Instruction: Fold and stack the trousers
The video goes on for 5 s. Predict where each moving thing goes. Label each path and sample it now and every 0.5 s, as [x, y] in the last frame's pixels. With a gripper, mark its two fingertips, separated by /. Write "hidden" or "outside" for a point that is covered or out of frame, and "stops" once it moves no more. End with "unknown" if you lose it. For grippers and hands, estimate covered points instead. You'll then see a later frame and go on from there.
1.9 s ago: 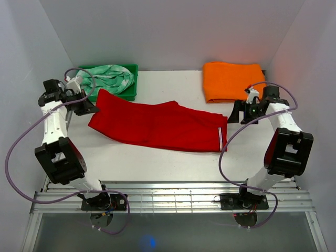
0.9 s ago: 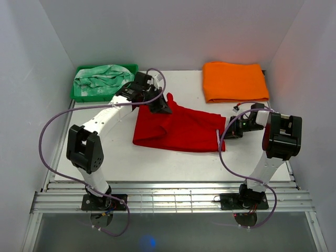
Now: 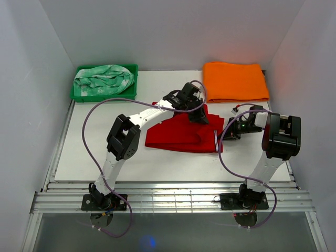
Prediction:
robot's left gripper: [208, 123]/[208, 123] [216, 131]/[216, 131] [220, 132]/[220, 132] [205, 127]/[213, 125] [161, 110]/[165, 109] [161, 129]/[164, 126] [161, 113]/[168, 117] [197, 139]/[198, 152] [197, 145]/[197, 147] [197, 143]/[198, 145] [197, 142]/[197, 144]
robot's right gripper: [218, 138]/[218, 138] [217, 138]/[217, 138] [216, 138]/[217, 138] [216, 136]/[219, 138] [225, 111]/[232, 111] [201, 145]/[205, 147] [217, 126]/[225, 127] [232, 136]/[239, 145] [231, 138]/[238, 148] [224, 138]/[229, 148] [215, 135]/[219, 146]

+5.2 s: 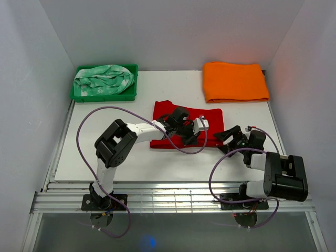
red trousers: [187, 127] [187, 127] [188, 126] [187, 125] [182, 117] [183, 92] [191, 72] [199, 67] [205, 58] [214, 62] [221, 67]
robot's left gripper: [197, 142]/[197, 143] [198, 140]/[199, 142] [200, 141]/[201, 142] [202, 140]/[202, 141] [183, 127]/[187, 140] [161, 123]/[170, 134] [160, 123]/[169, 134] [160, 126]/[168, 137] [159, 126]/[168, 138] [159, 127]/[167, 138] [158, 130]/[166, 141]
robot's right gripper: [214, 135]/[218, 145] [212, 133]/[215, 145] [211, 128]/[213, 139] [209, 132]/[210, 134] [204, 114]/[206, 115] [198, 86]/[200, 87] [203, 66]/[205, 66] [210, 58]/[212, 58] [212, 45]/[214, 45] [225, 53]/[227, 53] [238, 63]/[240, 63]

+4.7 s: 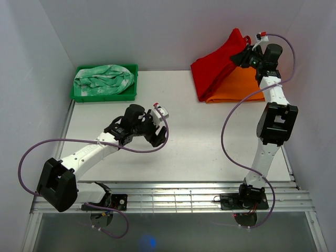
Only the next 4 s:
red trousers: [218, 66] [223, 67] [228, 68] [233, 73] [235, 78] stops
robot's left gripper: [159, 128]/[167, 140] [158, 131]/[166, 142] [158, 132]/[166, 143] [157, 132]/[165, 144] [158, 134]/[165, 145] [158, 134]/[165, 145] [147, 129]/[157, 137] [99, 89]/[112, 89] [101, 93]/[114, 93]
robot's right gripper: [231, 57]/[233, 57] [239, 61]/[241, 61] [245, 56]/[247, 57] [252, 71]/[254, 71] [256, 82]/[259, 83] [260, 81]/[274, 84] [264, 71]/[281, 71] [244, 91]/[259, 85] [234, 117]/[246, 113]

